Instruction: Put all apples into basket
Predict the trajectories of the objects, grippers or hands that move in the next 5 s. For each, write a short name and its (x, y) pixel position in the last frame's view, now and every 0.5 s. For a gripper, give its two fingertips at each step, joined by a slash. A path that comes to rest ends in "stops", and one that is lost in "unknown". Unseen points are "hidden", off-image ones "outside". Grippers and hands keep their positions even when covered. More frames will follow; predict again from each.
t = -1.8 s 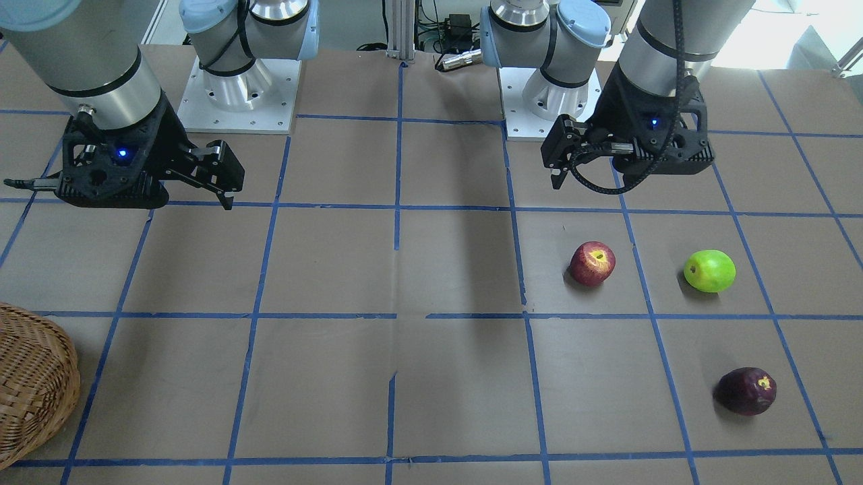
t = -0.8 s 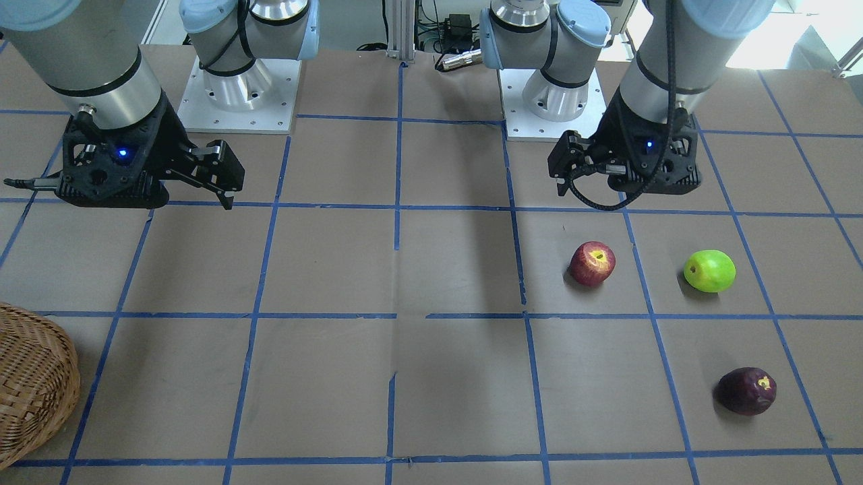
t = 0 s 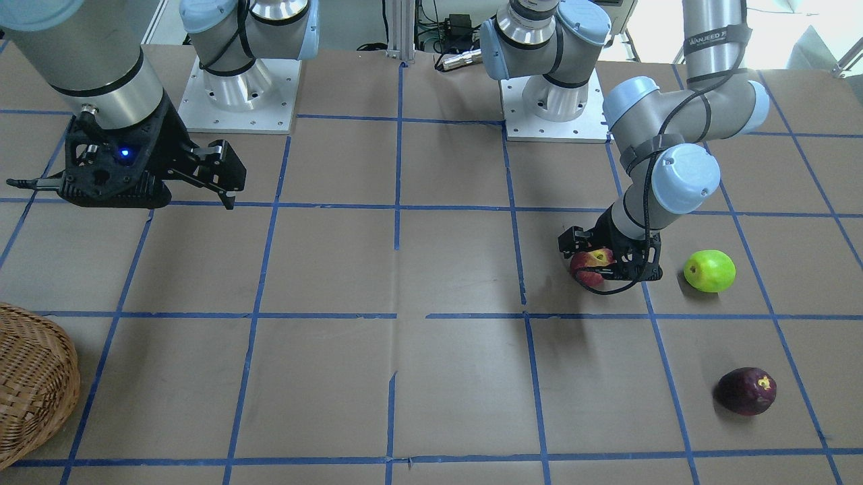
red apple: (592, 264) (600, 266) (608, 267) (613, 269) (600, 271) (513, 278) (425, 285) (395, 290) (390, 294) stops
robot's left gripper: (611, 255)/(567, 254) (609, 261)/(565, 258) (628, 262)/(584, 262) (633, 263)/(591, 262) (626, 267)/(587, 267) (545, 280)/(505, 288) (438, 274)/(396, 284) (418, 280)/(373, 295) (490, 284)/(442, 301) (638, 286)/(585, 295) (730, 266)/(677, 266)
robot's right gripper: (230, 207)/(159, 206) (231, 207)/(159, 206) (231, 207)/(159, 206) (230, 206)/(159, 206) (230, 207)/(159, 206) (230, 207)/(158, 206) (229, 207)/(157, 206) (228, 199)/(155, 198) (240, 214)/(170, 214) (370, 288)/(311, 293) (419, 306)/(368, 309)

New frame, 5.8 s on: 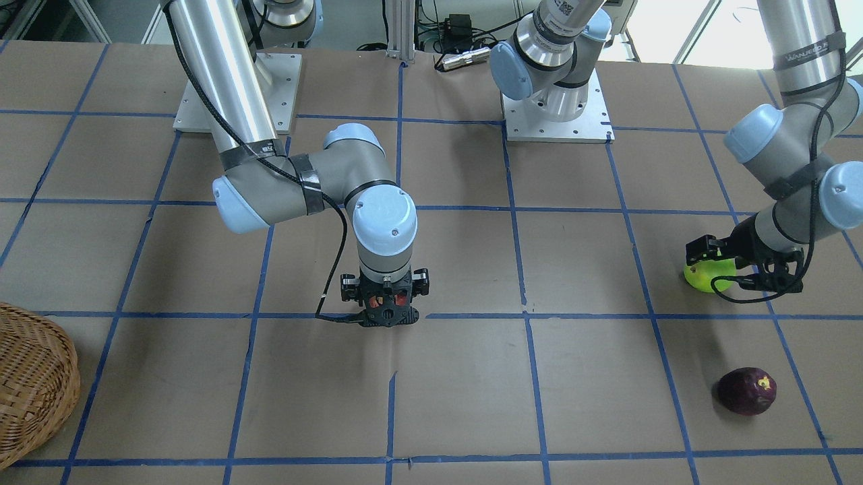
red apple: (386, 298) (240, 325) (93, 351) hidden hidden hidden hidden hidden hidden hidden hidden
green apple: (709, 271) (697, 276) (684, 282) (624, 289) (542, 296) (483, 302) (423, 308) (390, 311) stops
robot's left gripper: (733, 264)/(689, 261) (725, 271)/(683, 267) (718, 276)/(683, 272) (630, 283)/(594, 284) (478, 281)/(442, 288) (421, 272)/(386, 279) (450, 285)/(402, 296) (594, 317)/(546, 331) (744, 372)/(690, 373) (797, 396)/(743, 393) (772, 393)/(723, 390)
robot's right gripper: (408, 299)/(362, 302) (371, 312)/(329, 312) (158, 348)/(103, 350) outside outside outside (10, 364)/outside (211, 333)/(146, 344) (360, 309)/(305, 314) (402, 305)/(353, 307) (411, 307)/(363, 309)

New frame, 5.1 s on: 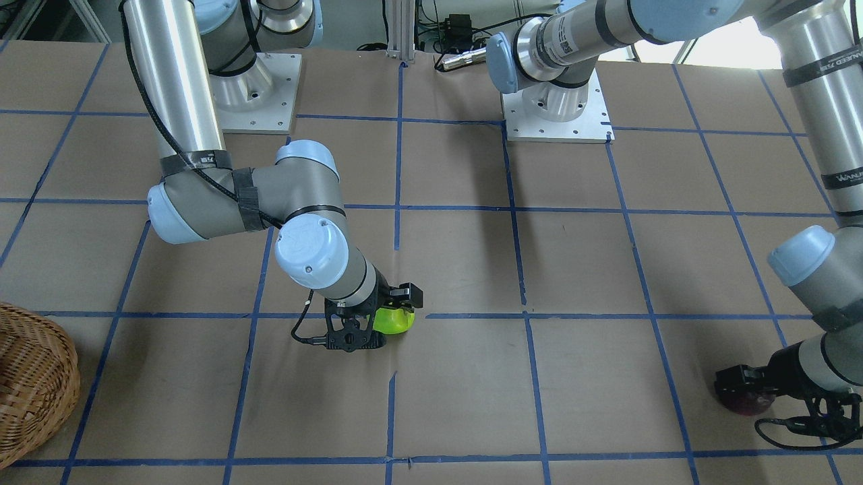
green apple: (391, 313) (384, 316) (365, 320) (213, 332) (61, 344) (3, 359) (3, 376) (3, 385) stops
dark purple apple: (746, 391) (741, 386) (727, 379) (595, 349) (463, 319) (409, 305) (403, 302) (399, 300) stops
robot's left gripper: (769, 392)/(720, 389) (767, 383)/(720, 380) (742, 369)/(704, 366) (608, 321)/(572, 327) (453, 302)/(417, 312) (414, 280)/(379, 288) (422, 285)/(375, 296) (457, 253)/(406, 263) (537, 178)/(480, 179) (588, 149)/(527, 147) (606, 164)/(543, 162)
robot's right gripper: (410, 308)/(364, 309) (410, 313)/(365, 314) (393, 319)/(353, 320) (256, 345)/(210, 347) (29, 345)/outside outside (7, 359)/outside (173, 330)/(109, 344) (338, 320)/(282, 325) (414, 300)/(362, 297) (412, 303)/(364, 297)

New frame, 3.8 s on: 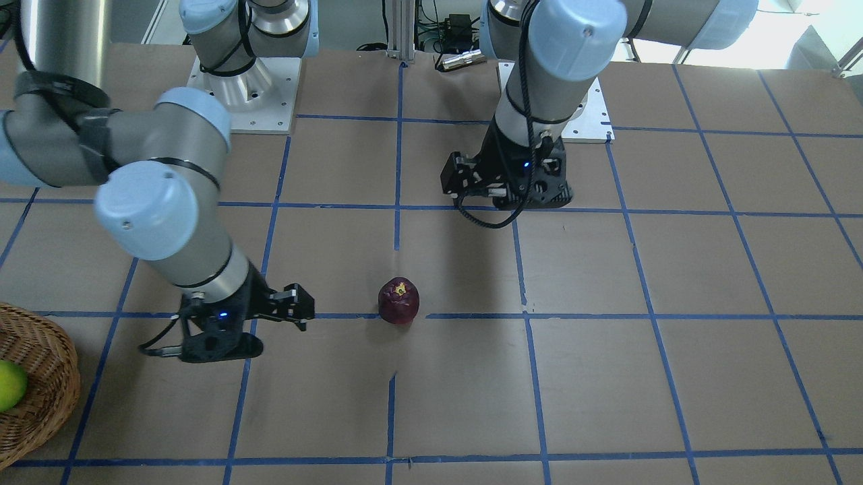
dark purple apple: (398, 300) (397, 302) (396, 304) (366, 308) (311, 315) (219, 334) (122, 356) (26, 377) (28, 390) (31, 383) (30, 373)
robot's left gripper: (511, 204)/(456, 206) (578, 151)/(518, 150) (602, 158)/(540, 156) (609, 168)/(546, 167) (614, 163)/(549, 163) stops
robot's right gripper: (296, 325)/(237, 332) (401, 303)/(348, 303) (414, 302)/(366, 296) (407, 305)/(364, 300) (348, 309)/(305, 308) (123, 345)/(66, 355) (18, 362)/outside (32, 377)/outside (35, 385)/outside (11, 385)/outside (157, 337)/(74, 357)

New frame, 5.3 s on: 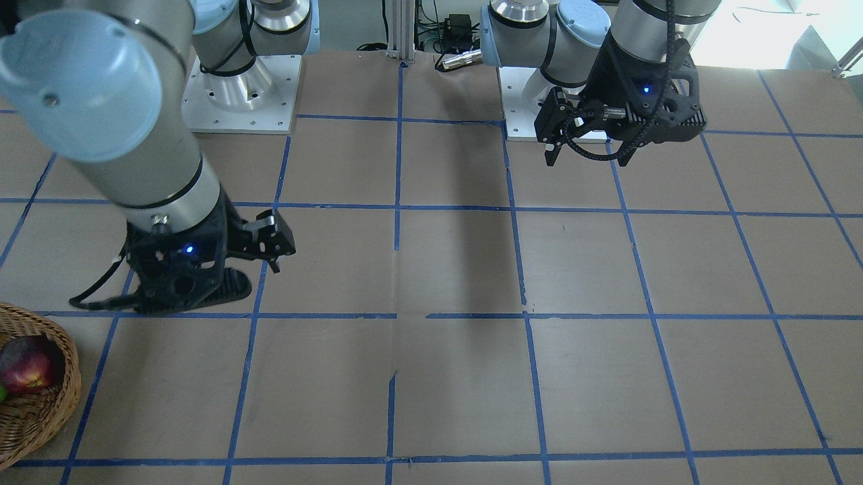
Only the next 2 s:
robot's right gripper: (272, 266)/(196, 282) (246, 191)/(173, 202) (216, 205)/(141, 212) (227, 199)/(155, 207) (231, 199)/(160, 208)

